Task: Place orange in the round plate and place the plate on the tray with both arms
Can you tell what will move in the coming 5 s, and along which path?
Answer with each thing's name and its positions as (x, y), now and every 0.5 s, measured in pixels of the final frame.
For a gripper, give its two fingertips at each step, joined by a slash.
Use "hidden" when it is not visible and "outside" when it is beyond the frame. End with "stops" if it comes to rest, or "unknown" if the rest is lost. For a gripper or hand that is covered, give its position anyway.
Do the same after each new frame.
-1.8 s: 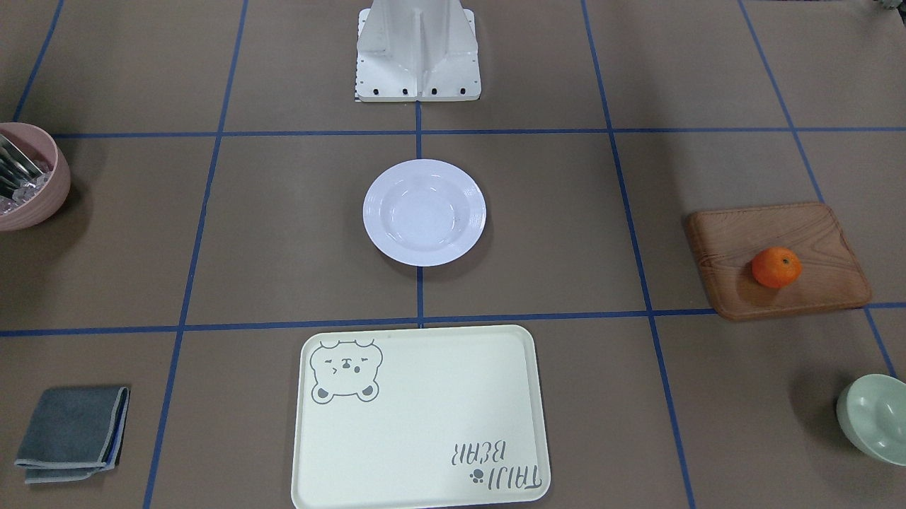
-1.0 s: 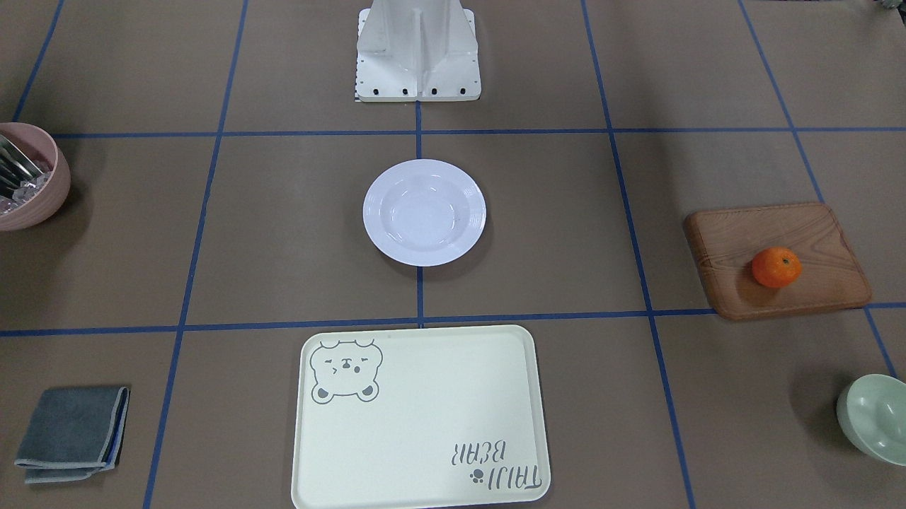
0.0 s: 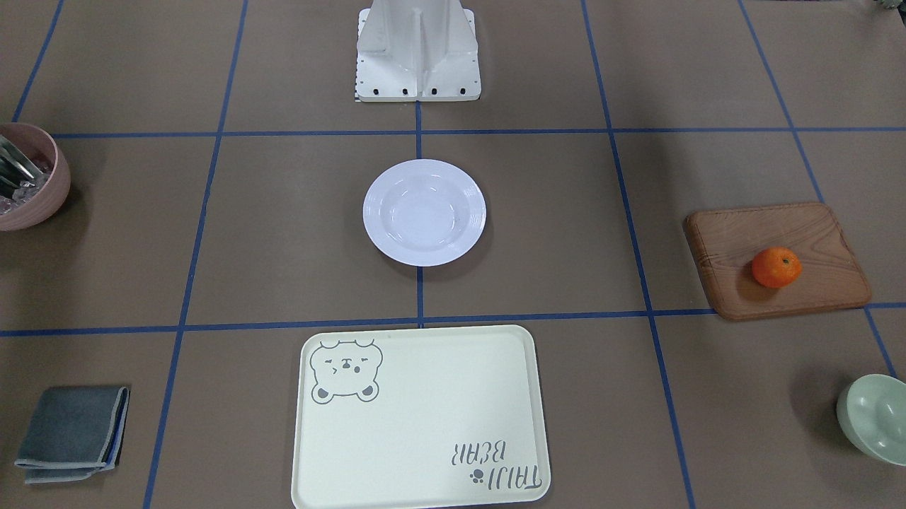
orange: (776, 267) (776, 267) (776, 267) (776, 267) (776, 267) (776, 267) (757, 263) (736, 258) (634, 242) (527, 226) (432, 212)
robot's left gripper: outside outside (900, 255)/(845, 246) (821, 263)/(770, 259) (808, 273)/(758, 270) (791, 276)/(745, 272) (777, 276)/(739, 271) (752, 263)/(710, 262) (633, 235)/(591, 241) (508, 209)/(469, 217) (448, 217)/(412, 226)
robot's right gripper: outside outside (118, 250)/(56, 262) (160, 240)/(102, 248) (161, 239)/(103, 248) (161, 240)/(103, 249) (162, 241)/(104, 250) (167, 241)/(112, 248) (187, 239)/(145, 243) (193, 232)/(161, 236) (189, 225)/(162, 233)

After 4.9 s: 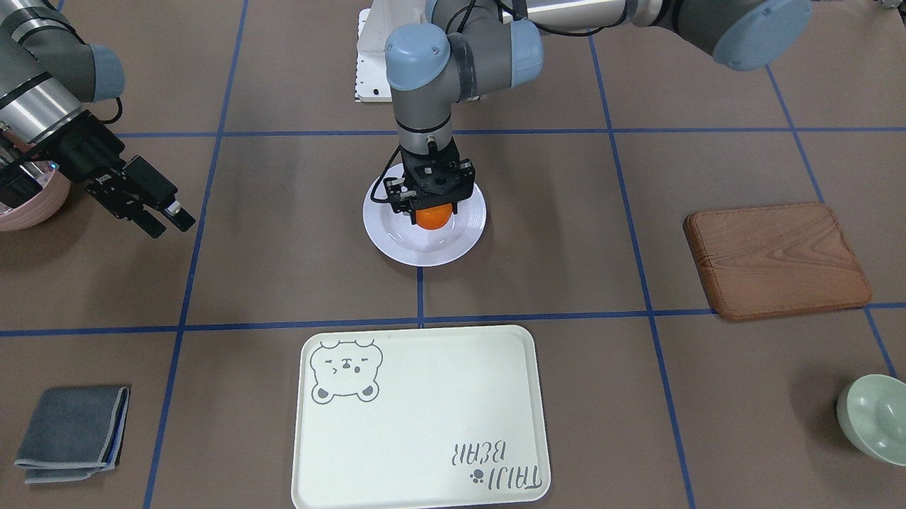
robot's left gripper: (452, 215)/(415, 224) (439, 223)/(403, 230) (447, 210)/(399, 217) (544, 197)/(489, 200) (710, 225)/(648, 224) outside/(856, 214) outside outside stops
robot's right gripper: (189, 226)/(162, 233) (192, 224)/(165, 232) (196, 222)/(169, 230) (213, 219)/(188, 226) (269, 192)/(248, 200) (302, 171)/(282, 180) (322, 153)/(304, 162) (364, 149)/(344, 155) (380, 158)/(363, 160) (397, 166)/(382, 168) (403, 183)/(389, 184)

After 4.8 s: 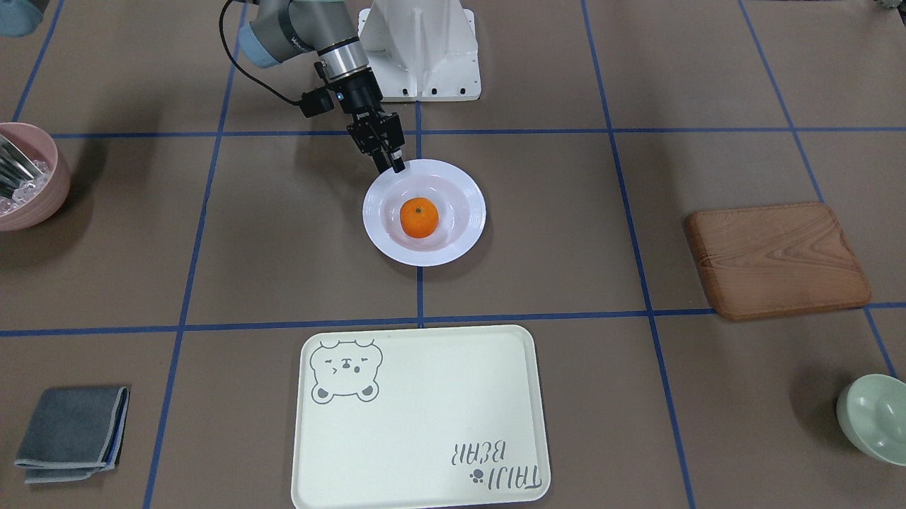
orange: (419, 218) (423, 221) (426, 225) (436, 232) (446, 238) (452, 253) (453, 277) (452, 310) (439, 373) (427, 437) (424, 452)
white round plate: (425, 212) (428, 216) (430, 219) (436, 220) (442, 221) (444, 234) (444, 257) (442, 290) (434, 352) (425, 413) (425, 431)
robot's right gripper: (403, 176)/(388, 178) (403, 191)/(392, 191) (405, 196)/(394, 196) (406, 197)/(401, 197) (408, 195)/(406, 195) (414, 184)/(414, 185) (415, 188)/(415, 188) (409, 260)/(409, 260) (409, 356)/(408, 355) (401, 382)/(400, 381) (424, 342)/(413, 334)

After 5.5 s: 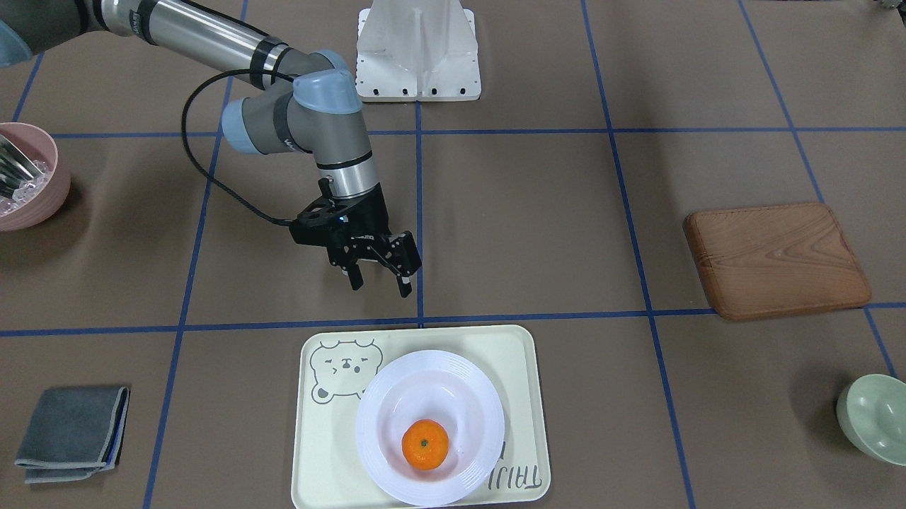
robot's right gripper: (405, 293)/(360, 287) (291, 283)/(230, 285) (75, 287)/outside outside outside outside outside stops

